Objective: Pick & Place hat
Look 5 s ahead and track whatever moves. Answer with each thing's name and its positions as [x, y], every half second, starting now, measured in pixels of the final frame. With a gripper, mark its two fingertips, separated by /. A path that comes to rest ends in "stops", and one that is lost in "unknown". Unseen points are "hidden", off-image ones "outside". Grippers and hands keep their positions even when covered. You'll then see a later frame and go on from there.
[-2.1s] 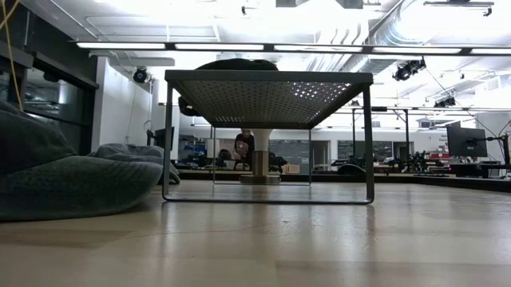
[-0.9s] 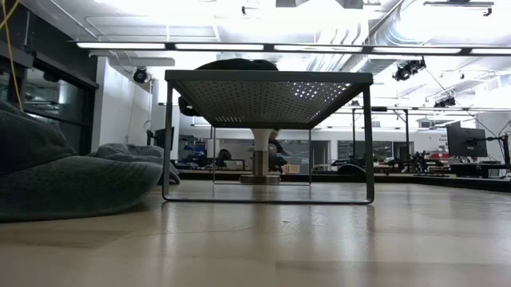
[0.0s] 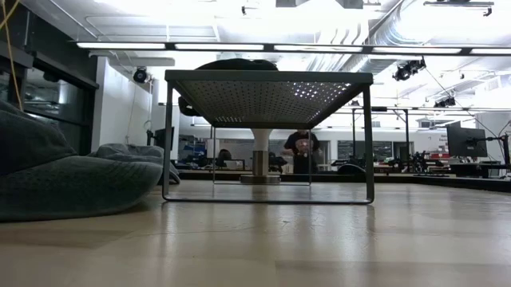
dark grey baseball cap: hidden hidden hidden hidden hidden [267, 3] [258, 16] [259, 39] [262, 44] [265, 43] [266, 42]
robot's right gripper: outside outside outside outside outside outside outside [314, 19]/[314, 20] [316, 29]/[316, 34] [317, 26]/[319, 51] [324, 38]/[329, 67]

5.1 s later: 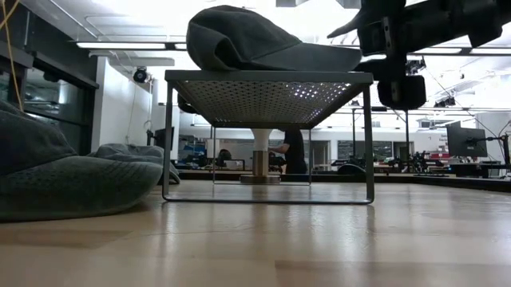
robot's left gripper: outside outside outside outside [160, 39]/[169, 30] [148, 88]/[161, 82] [136, 128]/[152, 123] [136, 138]/[152, 132] [130, 145]/[146, 143] [128, 149]/[142, 147] [129, 147]/[132, 146]
robot's right gripper: [327, 38]/[332, 67] [359, 45]/[366, 72] [398, 37]/[403, 63] [398, 12]/[399, 37] outside outside outside outside outside outside outside

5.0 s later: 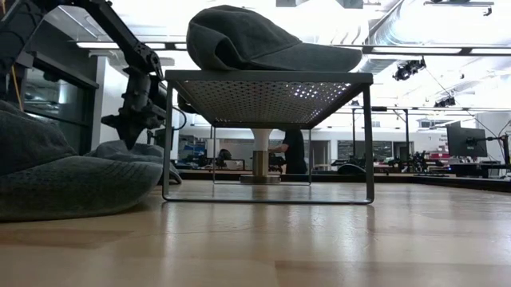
faded grey baseball cap: [129, 163] [123, 155] [114, 137] [128, 90] [154, 36] [170, 7] hidden hidden hidden hidden hidden
robot's left gripper: [129, 147]/[132, 146] [124, 132]/[124, 132] [125, 102]/[126, 102] [144, 56]/[144, 55] outside outside outside outside outside outside outside

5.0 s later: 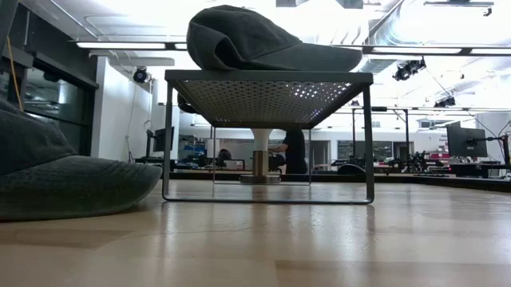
faded grey baseball cap: hidden hidden hidden hidden hidden hidden hidden hidden [326, 0] [315, 3] [304, 8]

